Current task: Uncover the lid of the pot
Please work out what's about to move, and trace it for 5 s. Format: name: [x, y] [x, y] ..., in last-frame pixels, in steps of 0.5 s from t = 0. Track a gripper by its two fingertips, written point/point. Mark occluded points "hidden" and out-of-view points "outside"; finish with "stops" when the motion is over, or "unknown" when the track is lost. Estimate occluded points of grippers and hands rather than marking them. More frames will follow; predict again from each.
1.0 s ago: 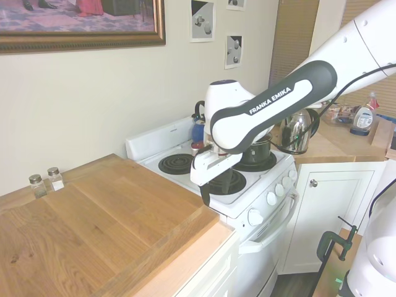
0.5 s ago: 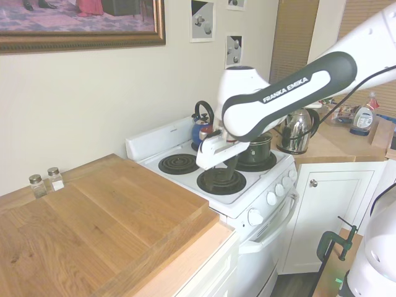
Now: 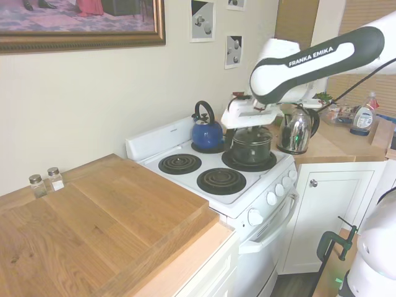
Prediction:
glass pot lid: [252, 135] [252, 135] [252, 135] [252, 135] [252, 135] [250, 135] [249, 134] [250, 129] [232, 138] [206, 155] [180, 172]
robot gripper: [226, 150]/[249, 147] [235, 125]/[255, 126] [238, 124]/[255, 126] [240, 125]/[255, 126] [243, 127]/[255, 127] [246, 128]/[252, 128] [246, 127]/[250, 127] [247, 121]/[251, 121] [230, 131]/[234, 131] [203, 149]/[207, 147] [176, 166]/[179, 164]

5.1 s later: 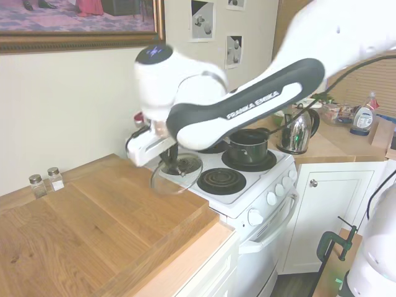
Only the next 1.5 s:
glass pot lid: [176, 174] [162, 192] [155, 202] [155, 202]
robot gripper: [172, 168]/[176, 166] [160, 186]/[163, 184] [156, 195]/[158, 194] [155, 195]/[159, 194]

